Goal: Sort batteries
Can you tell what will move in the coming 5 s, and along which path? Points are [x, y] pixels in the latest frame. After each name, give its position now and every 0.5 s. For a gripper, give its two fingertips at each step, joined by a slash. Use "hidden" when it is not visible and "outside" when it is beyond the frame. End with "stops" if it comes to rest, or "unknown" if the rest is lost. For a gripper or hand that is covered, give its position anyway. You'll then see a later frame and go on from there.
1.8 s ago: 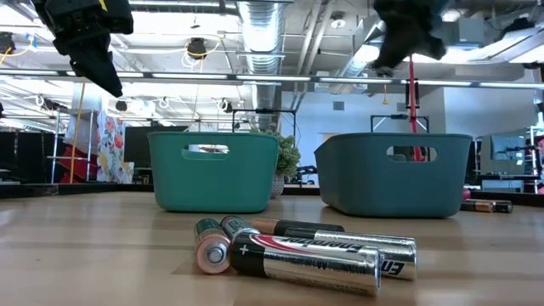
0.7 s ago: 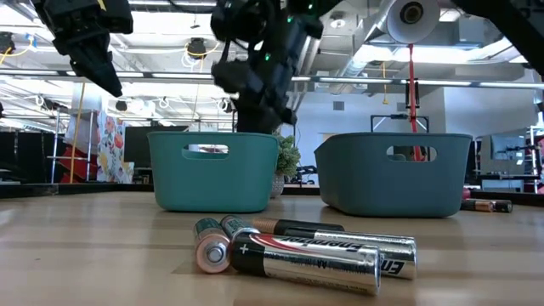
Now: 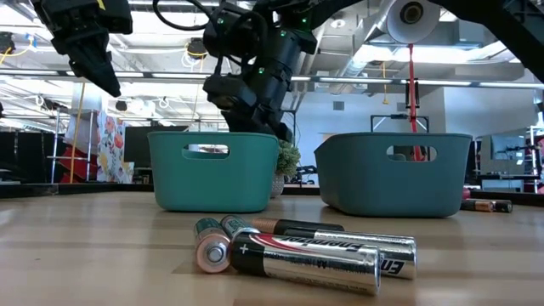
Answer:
thin dark battery: hidden hidden hidden hidden hidden hidden hidden [492, 196] [466, 134] hidden hidden
robot's right gripper: [232, 168]/[239, 170] [236, 135]/[245, 140] [310, 68]/[317, 74] [421, 107]/[430, 113] [484, 162]/[493, 166] [497, 192]/[503, 194] [498, 214]/[502, 214] [503, 205]/[504, 205] [480, 133]/[480, 133] [410, 81]/[410, 82] [374, 133]/[375, 133]

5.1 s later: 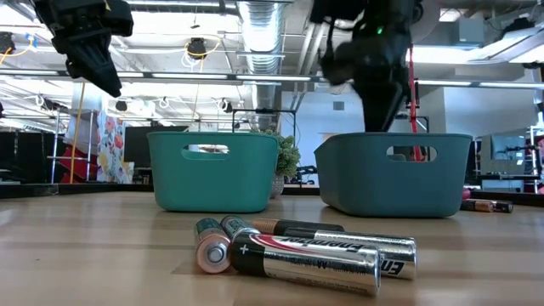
silver and black battery: [486, 206] [486, 206] [486, 206] [486, 206] [486, 206] [486, 206] [487, 206] [488, 205] [481, 183] [470, 146] [404, 81]
robot's right gripper: [372, 146]/[372, 146] [365, 191]/[366, 191] [364, 191]/[371, 192] [359, 140]/[367, 144] [436, 133]/[446, 137] [481, 181]/[491, 183] [489, 196]/[498, 196] [497, 213]/[503, 213] [499, 213]/[500, 213] [502, 170]/[502, 170] [403, 79]/[403, 80]

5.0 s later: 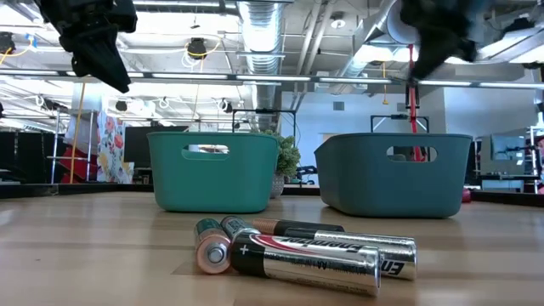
silver and black battery: [404, 81] [291, 100] [232, 134] [224, 151] [225, 151] hidden hidden hidden hidden hidden hidden
robot's right gripper: [403, 79]/[403, 80] [283, 84]/[283, 84] [237, 147]/[238, 148] [238, 153]/[242, 155] [248, 167]/[252, 169] [253, 174]/[257, 175] [252, 173]/[257, 175] [251, 126]/[259, 133] [348, 69]/[353, 75] [462, 145]/[477, 148] [476, 172]/[472, 169]

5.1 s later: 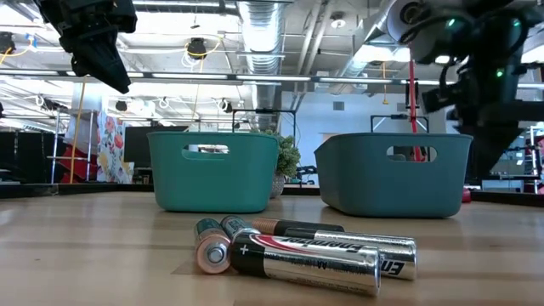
copper-tipped battery: hidden hidden hidden hidden hidden hidden [468, 187] [424, 128] [377, 133] hidden hidden
robot's left gripper: [128, 89]/[129, 83] [128, 89]/[130, 83] [127, 89]/[131, 82] [129, 98]/[133, 92] [129, 103]/[133, 98] stops
robot's right gripper: [482, 178]/[476, 175] [483, 189]/[457, 185] [465, 195]/[435, 191] [467, 215]/[438, 211] [455, 208]/[445, 207] [467, 207]/[457, 206] [492, 184]/[483, 184] [434, 127]/[430, 128] [385, 167]/[383, 168] [383, 203]/[381, 203] [381, 201]/[378, 200]

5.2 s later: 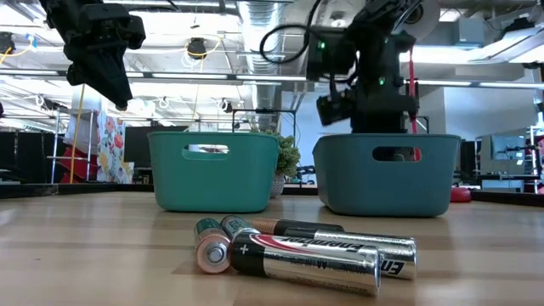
robot's left gripper: [127, 103]/[131, 98] [128, 103]/[132, 97] [127, 102]/[125, 97] [101, 108]/[105, 100] [55, 120]/[66, 111] outside outside outside outside outside outside
robot's right gripper: [375, 182]/[372, 183] [380, 97]/[381, 106] [435, 58]/[442, 67] [505, 96]/[517, 105] [539, 123]/[542, 133] outside/[542, 118] outside [530, 99]/[536, 112] [512, 94]/[522, 108] stops

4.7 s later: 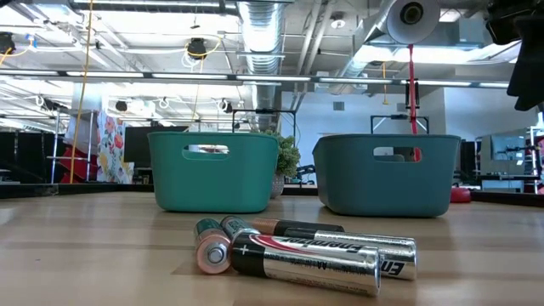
silver and black battery: hidden hidden hidden [38, 88] [170, 131] hidden hidden hidden hidden hidden hidden
robot's left gripper: outside outside outside [42, 94]/[39, 92] [208, 107]/[209, 106] [228, 176]/[230, 176] [224, 175]/[230, 175] [209, 130]/[221, 129] [81, 61]/[101, 60] outside outside

